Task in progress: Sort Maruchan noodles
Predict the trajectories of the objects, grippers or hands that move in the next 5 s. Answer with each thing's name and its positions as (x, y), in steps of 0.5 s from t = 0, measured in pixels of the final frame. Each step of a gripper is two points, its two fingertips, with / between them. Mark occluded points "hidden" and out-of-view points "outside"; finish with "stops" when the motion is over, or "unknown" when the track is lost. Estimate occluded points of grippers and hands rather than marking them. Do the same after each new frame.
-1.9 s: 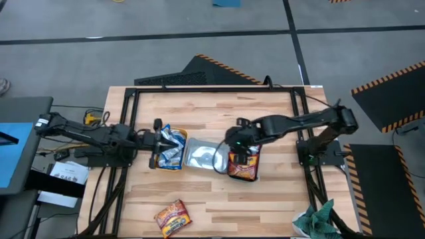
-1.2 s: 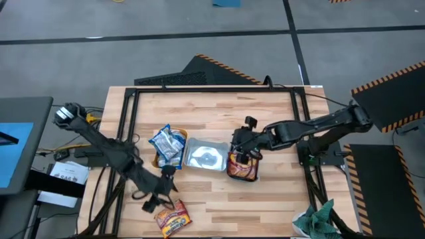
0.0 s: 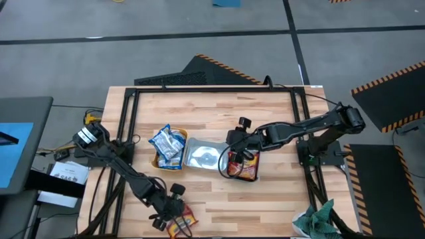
orange Maruchan noodle packet: (180, 221) (186, 192) (201, 157) stops
orange Maruchan noodle packet: (243, 163) (243, 163) (243, 163) (243, 164) (242, 163) (242, 161) (242, 160) (225, 155) (213, 151) stops
robot's left gripper: (177, 210)/(177, 211) (182, 191)/(182, 191) (202, 153)/(202, 153) (203, 144)/(203, 144) (192, 153)/(192, 153) (190, 152)/(190, 152) (191, 151)/(191, 151) (181, 144)/(181, 144) (180, 145)/(180, 145) (182, 146)/(182, 146) (183, 142)/(183, 142)
robot's right gripper: (226, 142)/(228, 135) (226, 142)/(228, 134) (227, 139)/(229, 131) (233, 143)/(235, 135) (246, 169)/(247, 162) (246, 165)/(248, 158) (248, 162)/(248, 161) (237, 157)/(237, 157) (217, 143)/(217, 143) (216, 150)/(216, 150) (223, 152)/(225, 146)

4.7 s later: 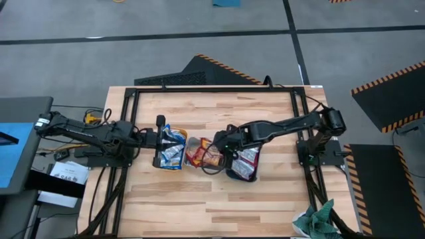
robot's left gripper: (183, 143)/(183, 143) (183, 143)/(183, 143) (177, 132)/(177, 132) (171, 137)/(171, 137) (166, 144)/(166, 144) stops
robot's right gripper: (218, 151)/(218, 149) (232, 148)/(234, 139) (245, 143)/(247, 139) (246, 139)/(246, 138) (245, 141)/(245, 140) (247, 149)/(247, 149) (259, 143)/(259, 143) (263, 142)/(263, 142) stops

